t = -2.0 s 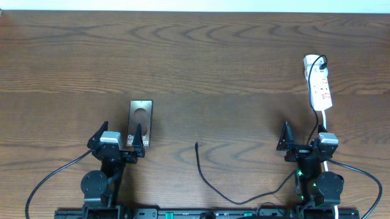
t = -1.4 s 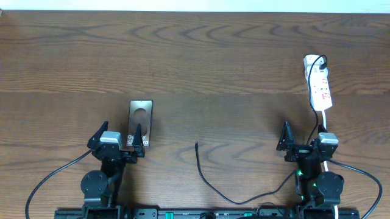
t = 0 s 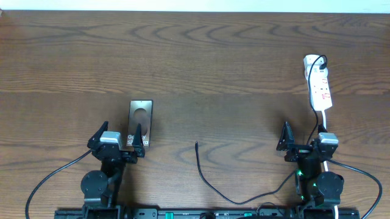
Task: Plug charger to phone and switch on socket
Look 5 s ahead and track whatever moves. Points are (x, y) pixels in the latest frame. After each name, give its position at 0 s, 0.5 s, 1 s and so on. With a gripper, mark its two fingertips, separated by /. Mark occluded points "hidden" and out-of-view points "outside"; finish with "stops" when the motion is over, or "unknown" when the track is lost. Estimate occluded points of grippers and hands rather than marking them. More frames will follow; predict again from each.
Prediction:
robot's left gripper: (108, 123)/(139, 126) (108, 123)/(139, 126) (108, 123)/(139, 126) (108, 123)/(139, 126) (107, 123)/(138, 125) (94, 106)/(130, 109) (99, 90)/(133, 90) (111, 100)/(141, 97) (117, 103)/(142, 100) (120, 112)/(148, 107) (125, 112)/(152, 111)

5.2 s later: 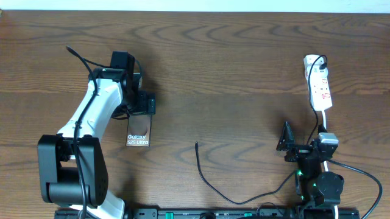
robot's left gripper: (124, 112)/(152, 111) (124, 114)/(152, 112) (125, 121)/(152, 119) (126, 123)/(153, 121) (124, 122)/(151, 120) (126, 121)/(153, 120) (127, 120)/(154, 119) (125, 122)/(152, 121) stops

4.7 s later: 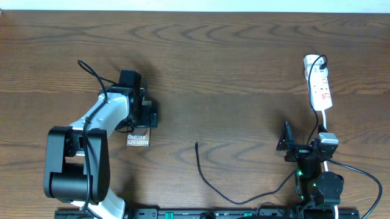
Galaxy smartphone: (140, 123) (140, 123) (140, 123) (140, 123) (140, 123) (140, 123) (140, 123) (140, 123) (138, 119) (138, 115) (140, 113)
robot's left gripper: (125, 124)/(152, 124) (125, 124)/(152, 124) (125, 124)/(152, 123) (125, 124)/(152, 123) (126, 124)/(152, 123) (128, 123)/(150, 123) (129, 123)/(149, 123) (129, 123)/(149, 123) (128, 126)/(149, 126) (126, 112)/(148, 112) (132, 114)/(153, 113)

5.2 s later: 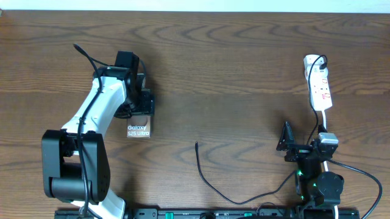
Galaxy smartphone: (140, 113) (138, 116) (139, 122) (139, 120) (139, 122) (140, 122) (140, 122) stops
robot's left gripper: (128, 112)/(150, 112) (127, 115)/(148, 115) (127, 121)/(148, 121) (128, 120)/(148, 120) (128, 122)/(149, 122) (128, 121)/(149, 121) (126, 122)/(152, 122) stops

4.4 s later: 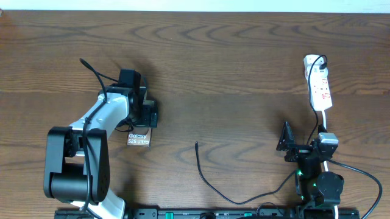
robot's left gripper: (127, 122)/(153, 123) (127, 122)/(154, 122) (134, 121)/(159, 122) (133, 121)/(159, 122) (131, 123)/(157, 123) (129, 124)/(156, 124) (128, 124)/(154, 124) (130, 124)/(156, 127) (132, 124)/(158, 128) (134, 124)/(156, 127) (136, 124)/(155, 127)

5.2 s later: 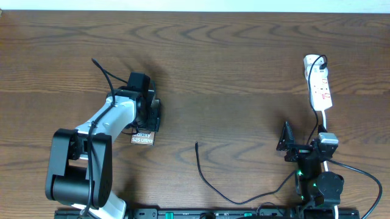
Galaxy smartphone: (146, 122) (146, 117) (150, 111) (164, 102) (179, 93) (192, 77) (197, 68) stops
robot's left gripper: (136, 124)/(155, 127) (136, 124)/(155, 126) (136, 112)/(156, 115) (145, 112)/(164, 113) (169, 98)/(186, 95) (189, 82)/(199, 71) (194, 76)/(199, 57) (195, 78)/(197, 56) stops

